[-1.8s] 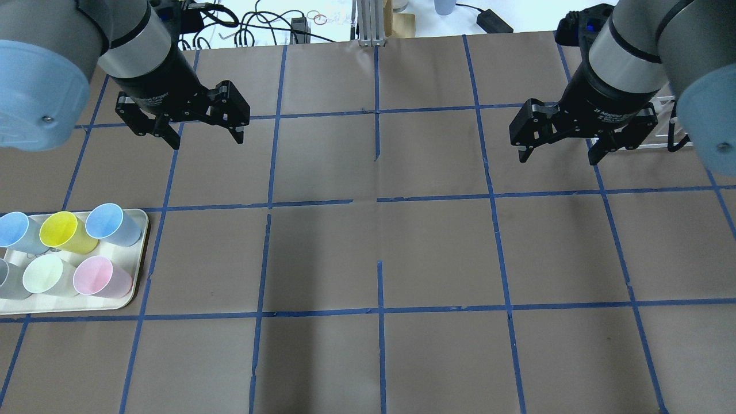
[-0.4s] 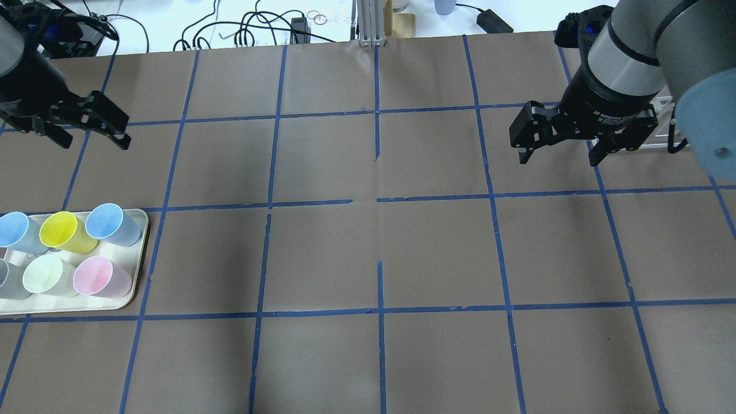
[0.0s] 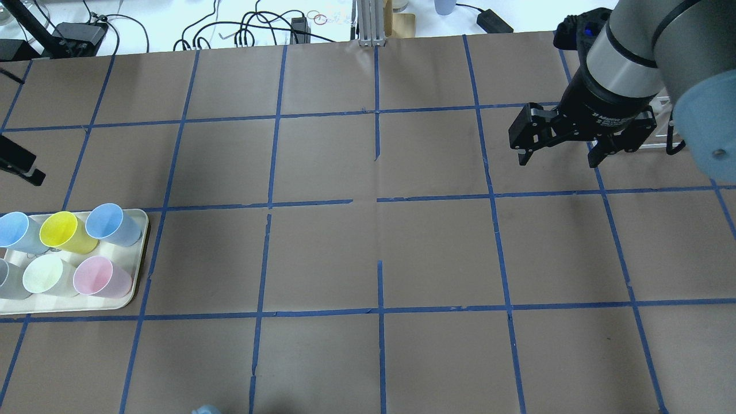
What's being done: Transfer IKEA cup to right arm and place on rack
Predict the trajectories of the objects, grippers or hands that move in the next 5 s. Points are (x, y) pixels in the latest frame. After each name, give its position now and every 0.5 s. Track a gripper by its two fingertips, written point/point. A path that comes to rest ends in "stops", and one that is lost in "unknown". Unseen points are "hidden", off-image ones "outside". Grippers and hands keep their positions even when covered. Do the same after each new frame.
light grey plastic cup: (5, 279) (5, 279) (5, 279) (5, 279) (5, 279) (4, 279) (2, 279) (0, 277) hidden (17, 199) (96, 140)
robot's left gripper: outside/(41, 178) outside outside outside outside outside outside outside outside outside (90, 152)/(90, 151)
robot's right gripper: (525, 160)/(588, 162) (524, 161)/(588, 164) (524, 161)/(587, 164) (524, 162)/(587, 164) (524, 162)/(587, 165) (524, 161)/(587, 164) (521, 160)/(583, 163) (501, 154)/(561, 161) (466, 142)/(521, 156) (418, 95)/(460, 131) (402, 35)/(424, 98)

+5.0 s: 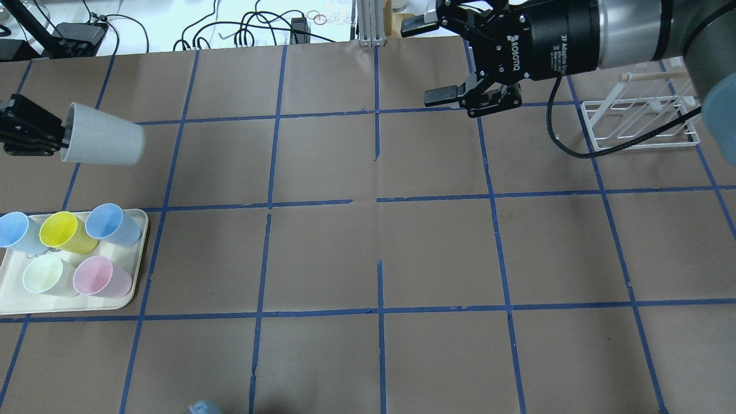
light grey plastic cup: (102, 136) (207, 65) (283, 35) (318, 38) (331, 42) (337, 44) (337, 44) (337, 44) (337, 44) (364, 29) (395, 12)
robot's left gripper: (97, 148)/(98, 147) (208, 85)/(208, 83) (284, 59)/(284, 57) (315, 63)/(315, 61) (331, 69)/(331, 66) (333, 70)/(333, 67) (333, 70)/(333, 68) (333, 70)/(333, 68) (333, 71)/(333, 68) (333, 75)/(333, 65) (321, 92)/(324, 38)
robot's right gripper: (403, 32)/(423, 96) (425, 2)/(419, 77) (424, 6)/(414, 79) (416, 7)/(406, 79) (401, 6)/(390, 80) (381, 15)/(373, 89) (370, 14)/(364, 90) (364, 7)/(359, 80) (350, 11)/(348, 78) (348, 15)/(346, 71) outside/(373, 49)

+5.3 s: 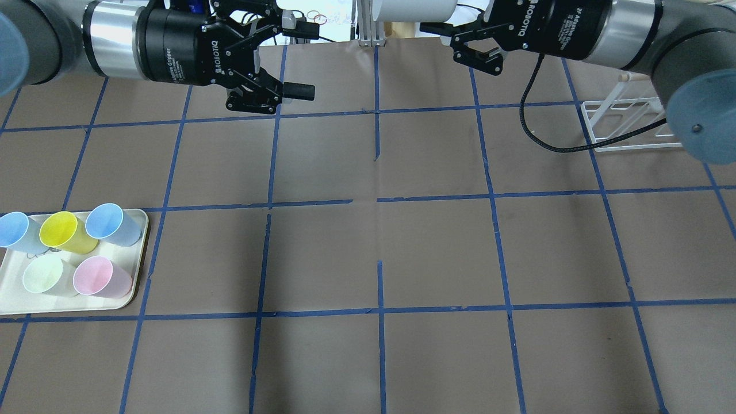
light grey plastic cup: (414, 1) (459, 50) (518, 104) (591, 117) (629, 113) (646, 107) (663, 101) (668, 99) (663, 103) (657, 109) (652, 115)
robot's left gripper: (317, 91)/(322, 34) (288, 117)/(311, 73) (240, 146)/(281, 124) (190, 130)/(240, 120) (182, 115)/(238, 106) (175, 140)/(232, 136) (171, 146)/(229, 142) stops
robot's right gripper: outside/(423, 20) (470, 11)/(472, 58) (513, 83)/(537, 110) (585, 117)/(621, 120) (641, 95)/(680, 95) (654, 87)/(692, 87) (665, 88)/(702, 88) (662, 91)/(698, 91) (657, 92)/(693, 91) (652, 99)/(686, 99) (646, 106)/(680, 106)

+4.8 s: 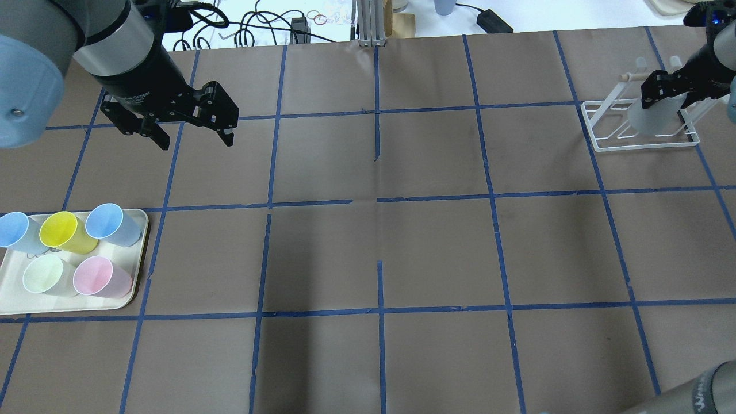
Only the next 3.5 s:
light grey plastic cup: (654, 113) (650, 118) (646, 122) stops
robot's right gripper: (649, 103)/(683, 103) (643, 109)/(676, 110) (640, 114)/(672, 115) (639, 111)/(684, 111) (648, 107)/(699, 108) (661, 120)/(721, 123) (592, 125)/(657, 131) (529, 154)/(595, 156)

